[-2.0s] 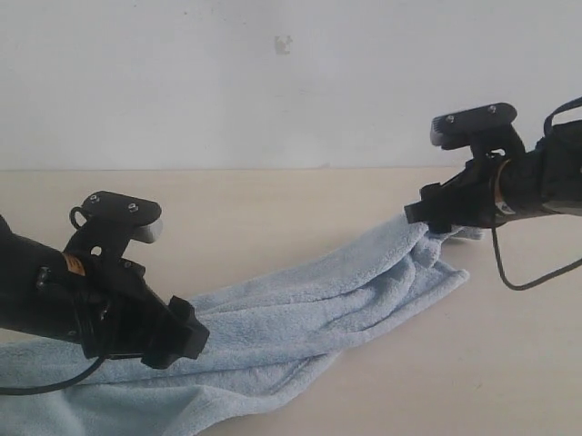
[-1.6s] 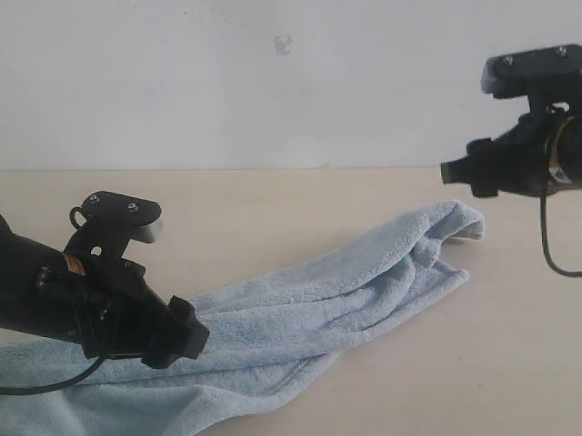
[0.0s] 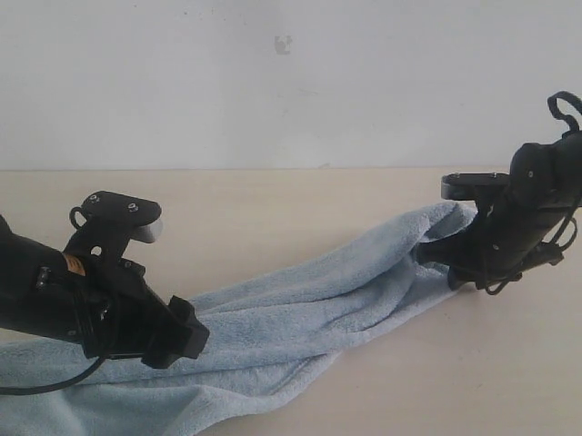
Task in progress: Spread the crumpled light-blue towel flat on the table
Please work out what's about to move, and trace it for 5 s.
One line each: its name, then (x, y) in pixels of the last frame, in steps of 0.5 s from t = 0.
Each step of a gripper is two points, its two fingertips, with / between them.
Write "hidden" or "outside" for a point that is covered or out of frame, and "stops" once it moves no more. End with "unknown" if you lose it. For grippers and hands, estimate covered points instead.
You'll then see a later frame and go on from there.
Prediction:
light-blue towel: (235, 340) (235, 340) (239, 337) (257, 336) (277, 337) stops
robot's left gripper: (155, 325)/(205, 344) (155, 324)/(205, 343) (128, 267)/(172, 306) (33, 315)/(35, 319) outside (15, 315)/(31, 389) (16, 280)/(50, 296) outside outside/(8, 358) outside/(23, 358) outside/(4, 365)
robot's right gripper: (448, 284)/(475, 284) (457, 278)/(458, 278) (481, 210)/(482, 210) (567, 143)/(568, 143) outside outside outside outside outside stops

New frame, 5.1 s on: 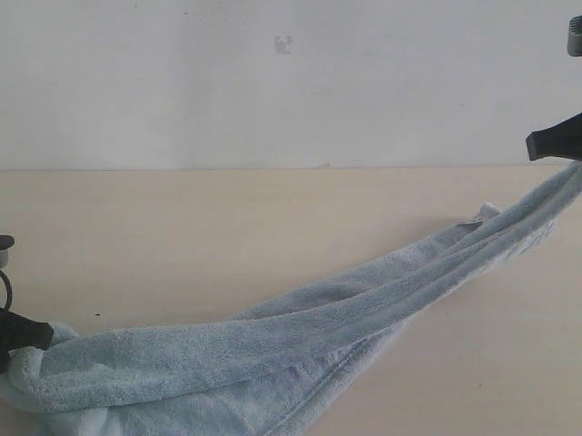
light-blue towel: (277, 336) (278, 336) (281, 335) (294, 316) (306, 297) (307, 296) (297, 300) (292, 244) (286, 158) (276, 321) (273, 350)
robot's left gripper: outside/(3, 366) (19, 349)/(35, 349) (26, 370)/(42, 372) (20, 280)/(26, 281) outside outside outside outside outside outside/(5, 254) outside

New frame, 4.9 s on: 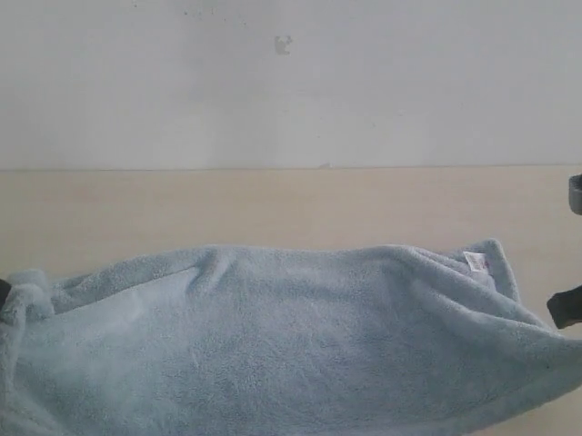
light-blue towel: (273, 347) (275, 362) (275, 363) (275, 363) (275, 363) (275, 363) (275, 361) (278, 293) (288, 171) (289, 248) (285, 271)
robot's left gripper: outside outside outside outside outside/(11, 292) outside/(12, 300) outside outside outside outside (55, 183)/(58, 183)
robot's right gripper: outside outside outside (522, 240)/(572, 235) (481, 256)/(519, 260) (474, 271)/(511, 273) (492, 271)/(493, 271) (529, 174)/(530, 174) outside (570, 114)/(570, 114) (531, 192)/(531, 192)

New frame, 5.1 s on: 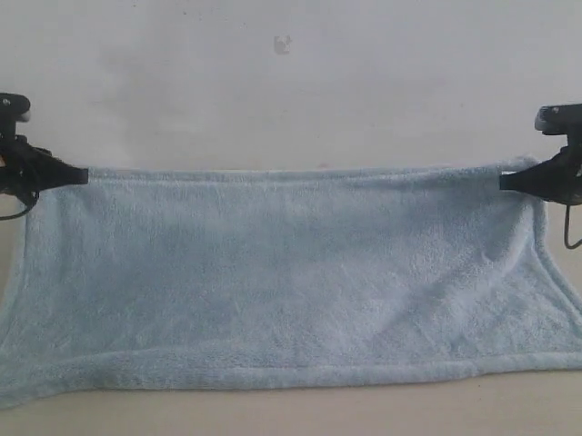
light-blue towel: (285, 276) (293, 282) stops
robot's left gripper: (53, 162)/(61, 163) (34, 114)/(87, 128) (42, 258)/(45, 257) (43, 319)/(46, 319) (35, 273)/(38, 272) outside outside outside outside outside outside
robot's right gripper: (536, 182)/(537, 182) (522, 169)/(564, 168) (575, 286)/(577, 286) (570, 327)/(572, 327) (580, 311)/(580, 311) outside outside outside outside outside outside

